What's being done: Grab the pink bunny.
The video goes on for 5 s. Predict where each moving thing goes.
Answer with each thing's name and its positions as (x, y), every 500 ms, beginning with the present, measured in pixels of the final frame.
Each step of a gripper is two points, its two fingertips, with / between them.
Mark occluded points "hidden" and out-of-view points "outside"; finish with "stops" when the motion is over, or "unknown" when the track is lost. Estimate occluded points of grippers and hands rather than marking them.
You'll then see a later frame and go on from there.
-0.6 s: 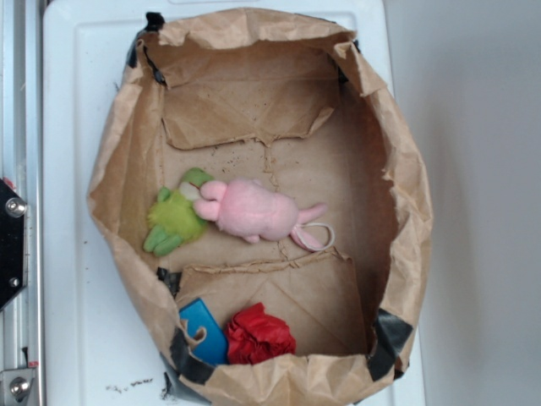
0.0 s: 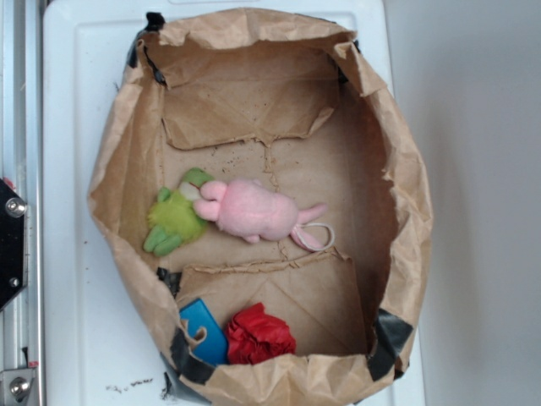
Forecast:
pink plush bunny: (258, 212) (258, 212) (258, 212) (258, 212) hidden hidden hidden hidden hidden hidden (277, 186)
black robot gripper: outside outside outside (247, 243)/(250, 133) (248, 253)/(250, 142) (248, 263)/(251, 151) (247, 267)/(252, 157) (245, 265)/(253, 161) (249, 263)/(256, 173) (252, 247)/(259, 180) (272, 231)/(276, 157)

